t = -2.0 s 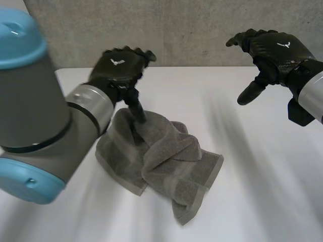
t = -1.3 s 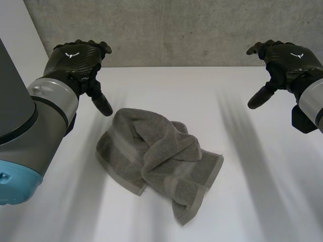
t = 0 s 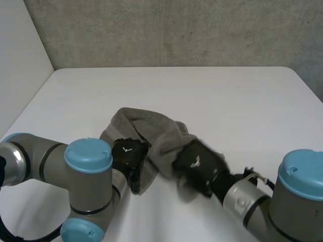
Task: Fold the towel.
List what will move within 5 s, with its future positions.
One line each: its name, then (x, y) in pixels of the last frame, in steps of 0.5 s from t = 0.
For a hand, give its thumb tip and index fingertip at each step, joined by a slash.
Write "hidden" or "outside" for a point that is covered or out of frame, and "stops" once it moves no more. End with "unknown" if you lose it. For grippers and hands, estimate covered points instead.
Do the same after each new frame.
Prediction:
gray towel: (159, 152) (164, 143) (187, 123) (194, 149) (174, 97) (175, 134) (172, 135) (171, 136) (169, 135) (197, 117) (177, 103)
left robot hand: (136, 192)/(146, 149) (136, 177)/(145, 148) (104, 100)/(106, 83) (101, 119)/(107, 103) (79, 71)/(84, 56) (98, 147)/(107, 127) (106, 160)/(116, 139) (107, 167)/(114, 148) (107, 162)/(115, 145) (67, 115)/(74, 88) (85, 61)/(91, 43)
right robot hand: (182, 180)/(174, 167) (210, 151)/(204, 138) (262, 98)/(256, 82) (260, 109)/(250, 99) (265, 71)/(261, 57) (250, 145)/(241, 133) (239, 161)/(227, 145) (232, 170)/(225, 164) (261, 144)/(253, 130) (314, 111)/(306, 96) (270, 60)/(262, 43)

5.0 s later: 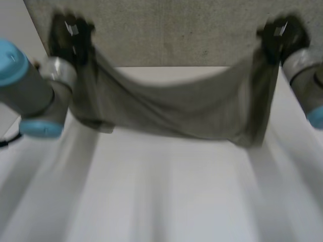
gray towel: (177, 103) (166, 74) (175, 122) (180, 135) (178, 132) (175, 130) (182, 129) (202, 131) (209, 132) (185, 134) (186, 135)
left robot hand: (85, 61)/(91, 43) (77, 61)/(79, 43) (79, 117)/(83, 101) (85, 129)/(92, 109) (90, 128)/(97, 96) (96, 126)/(101, 83) (99, 128)/(104, 78) (100, 135)/(105, 84) (102, 139)/(107, 87) (105, 142)/(111, 91) (112, 142)/(119, 89)
right robot hand: (270, 60)/(262, 43) (266, 63)/(255, 43) (280, 108)/(271, 95) (288, 113)/(278, 100) (278, 124)/(266, 103) (269, 136)/(254, 105) (276, 138)/(262, 106) (308, 125)/(299, 105) (269, 99)/(259, 84) (175, 133)/(163, 113) (242, 153)/(231, 132)

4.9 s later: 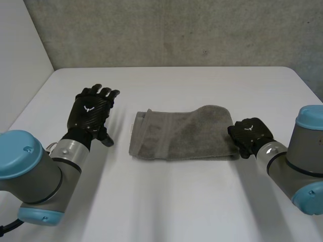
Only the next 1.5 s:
gray towel: (185, 134) (193, 139) (201, 143) (207, 147)
left robot hand: (112, 144)/(119, 92) (113, 131)/(119, 75) (114, 118)/(119, 57) (115, 107)/(119, 43)
right robot hand: (242, 155)/(231, 134) (242, 145)/(231, 126) (241, 136)/(230, 118) (240, 128)/(230, 111)

